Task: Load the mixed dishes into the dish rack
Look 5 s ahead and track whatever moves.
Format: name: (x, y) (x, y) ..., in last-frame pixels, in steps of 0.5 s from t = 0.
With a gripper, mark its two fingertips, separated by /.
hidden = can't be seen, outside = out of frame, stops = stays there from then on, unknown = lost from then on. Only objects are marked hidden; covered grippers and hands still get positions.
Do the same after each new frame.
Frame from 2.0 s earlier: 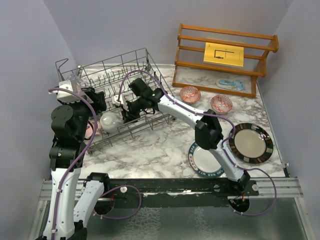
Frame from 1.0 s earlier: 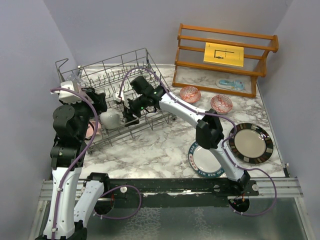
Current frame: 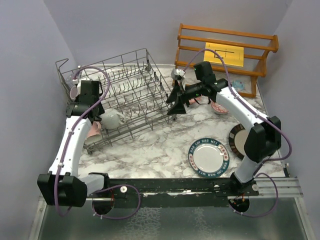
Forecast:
tall pink mug: (93, 131) (93, 131) (93, 131) (93, 129) (93, 124) (94, 118) (97, 110) (103, 103) (119, 95) (155, 99) (178, 120)
robot's left gripper: (91, 113)/(98, 111) (93, 123)/(99, 120) (97, 125)/(100, 124) (97, 125)/(100, 123) (97, 121)/(99, 119) (97, 117)/(100, 115) (99, 108)/(101, 106) (101, 100)/(104, 99) (116, 94)/(119, 93) (154, 98)/(157, 99) (176, 122)/(178, 124)
robot's right gripper: (167, 113)/(166, 103) (174, 115)/(173, 105) (174, 115)/(173, 105) (174, 115)/(173, 105) (174, 115)/(173, 105) (174, 115)/(173, 105) (175, 115)/(173, 105) (175, 115)/(172, 106) (175, 113)/(172, 104) (186, 107)/(184, 97) (199, 111)/(199, 101)

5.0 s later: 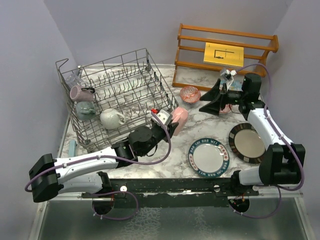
tall pink mug: (178, 120) (178, 129) (181, 131) (182, 131) (183, 129) (183, 127) (182, 123) (182, 122) (182, 122) (182, 122) hidden
robot's left gripper: (175, 120)/(178, 122) (177, 131)/(179, 133) (181, 133)/(183, 135) (181, 130)/(183, 132) (186, 129)/(187, 131) (186, 129)/(189, 133) (176, 126)/(187, 137) (172, 124)/(183, 133) (174, 125)/(184, 132) (174, 121)/(184, 127) (184, 128)/(193, 134)
robot's right gripper: (199, 109)/(199, 99) (193, 122)/(193, 118) (186, 121)/(188, 123) (184, 122)/(187, 128) (179, 126)/(182, 133) (180, 125)/(182, 130) (180, 120)/(185, 120) stops

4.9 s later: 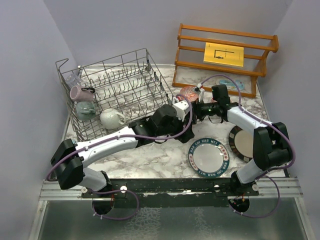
tall pink mug: hidden hidden hidden hidden (178, 121) (162, 105) (131, 89) (105, 96) (84, 103) (100, 90) (128, 86)
robot's left gripper: (184, 128)/(193, 135) (186, 130)/(191, 134) (188, 133)/(189, 134) (189, 132)/(190, 133) (183, 139)/(184, 140) (178, 127)/(179, 128) (146, 93)/(148, 92) (117, 93)/(118, 92) (101, 97)/(102, 96) (113, 92)/(114, 91) (144, 88)/(145, 88)
robot's right gripper: (180, 122)/(185, 119) (180, 123)/(185, 119) (181, 123)/(185, 119) (182, 121)/(184, 116) (187, 118)/(187, 114) (201, 110)/(200, 104) (201, 110)/(200, 104) (201, 110)/(200, 105) (200, 107)/(199, 100) (167, 87)/(164, 74) (161, 78)/(161, 64)

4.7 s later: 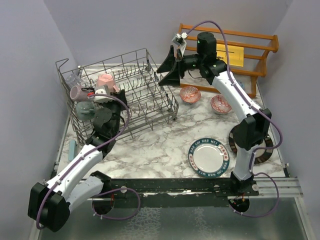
tall pink mug: (107, 85) (143, 87) (172, 89) (172, 89) (171, 87) (171, 84) (171, 78) (160, 75) (124, 90) hidden hidden
robot's left gripper: (122, 90)/(123, 89) (160, 91)/(161, 92) (182, 102)/(183, 103) (186, 100)/(187, 101) (188, 96)/(189, 97) (185, 93)/(192, 96) (176, 97)/(188, 102) (163, 94)/(178, 104) (150, 72)/(169, 88) (143, 79)/(162, 97) (140, 83)/(158, 101)
robot's right gripper: (158, 84)/(156, 72) (169, 81)/(173, 66) (176, 88)/(186, 79) (171, 89)/(182, 80) (167, 90)/(177, 83) (167, 87)/(176, 80) (168, 78)/(177, 72) (160, 73)/(168, 66) (117, 99)/(121, 87) (95, 120)/(99, 106) (90, 132)/(92, 117)

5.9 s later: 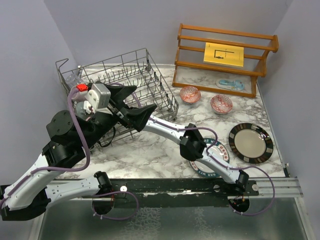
robot's left gripper: (139, 87)/(157, 104) (137, 87)/(155, 105) (137, 88)/(155, 105) (135, 87)/(153, 105) (136, 88)/(153, 106) (138, 89)/(153, 110) (162, 96)/(174, 118) (186, 113)/(197, 126) (189, 130)/(202, 138) (188, 141)/(194, 146) (189, 145)/(194, 148)
robot's right gripper: (89, 136)/(90, 121) (89, 136)/(90, 121) (86, 139)/(87, 121) (87, 140)/(87, 121) (91, 133)/(90, 114) (102, 119)/(100, 99) (156, 90)/(158, 72) (199, 102)/(207, 89) (209, 114)/(219, 106) stops

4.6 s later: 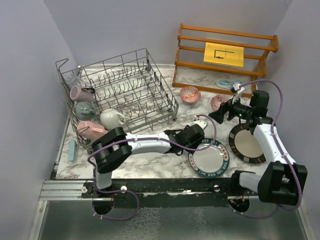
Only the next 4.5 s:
white plate with teal rim: (209, 157) (209, 157) (209, 157) (207, 157) (203, 155) (198, 151) (196, 147) (195, 146) (195, 142) (201, 131)
robot's left gripper: (188, 142)/(195, 147) (189, 145)/(193, 147) (189, 145)/(193, 147) (190, 145)/(191, 146) (189, 140)/(190, 141) (184, 137)/(185, 137) (185, 131)/(185, 132) (184, 130)/(185, 130) (183, 124)/(187, 127) (176, 115)/(188, 123)
robot's right gripper: (210, 114)/(220, 106) (210, 114)/(220, 106) (210, 114)/(220, 106) (209, 114)/(220, 106) (209, 115)/(219, 107) (205, 128)/(210, 117) (198, 133)/(200, 126) (198, 131)/(199, 130) (201, 128)/(201, 127) (211, 118)/(212, 117)

